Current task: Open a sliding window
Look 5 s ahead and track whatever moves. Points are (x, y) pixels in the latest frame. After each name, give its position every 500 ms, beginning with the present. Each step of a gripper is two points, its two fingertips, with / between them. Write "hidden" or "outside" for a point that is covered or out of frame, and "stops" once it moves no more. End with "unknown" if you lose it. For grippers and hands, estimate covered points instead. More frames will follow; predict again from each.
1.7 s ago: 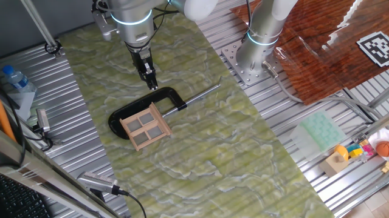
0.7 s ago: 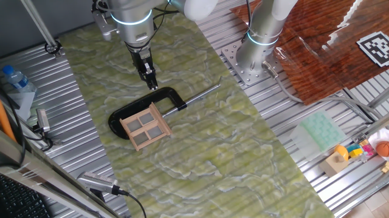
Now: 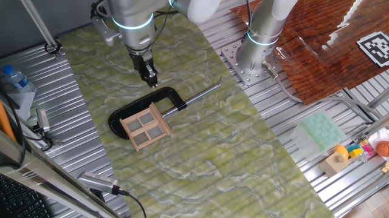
gripper: (152, 87)/(141, 73) (148, 83)/(145, 80) (144, 83)/(144, 83) (136, 89)/(136, 89) (133, 96)/(133, 96) (130, 105)/(130, 105) (127, 113)/(127, 113) (127, 114)/(127, 114) (135, 114)/(135, 114) (139, 114)/(139, 114) (139, 115)/(139, 115)

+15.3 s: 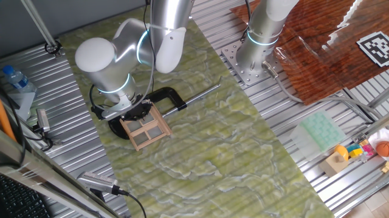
wooden sliding window sash: (146, 119) (146, 119) (146, 119) (146, 119) (146, 119) (146, 119) (144, 120) (142, 121) (141, 121) stops
gripper: (143, 119)/(143, 119) (143, 119)/(143, 119) (143, 119)/(143, 119) (143, 120)/(143, 120) (142, 120)/(142, 120) (141, 120)/(141, 120) (139, 121)/(139, 121) (137, 122)/(137, 122) (136, 123)/(136, 123) (134, 124)/(134, 124) (133, 124)/(133, 124)

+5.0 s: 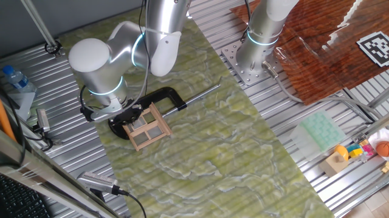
gripper: (133, 124)/(133, 124) (135, 123)/(135, 123) (145, 118)/(145, 118) (146, 117)/(146, 117) (148, 116)/(148, 116) (148, 117)/(148, 117) (148, 118)/(148, 118) (148, 118)/(148, 118) (146, 120)/(146, 120) (143, 121)/(143, 121) (143, 121)/(143, 121)

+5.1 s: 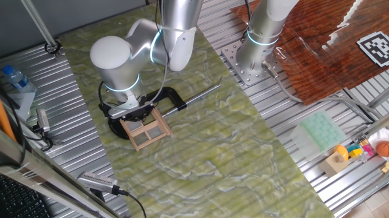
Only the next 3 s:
gripper: (143, 121)/(143, 121) (142, 121)/(142, 121) (142, 120)/(142, 120) (142, 120)/(142, 120) (141, 118)/(141, 118) (142, 113)/(142, 113) (142, 111)/(142, 111)

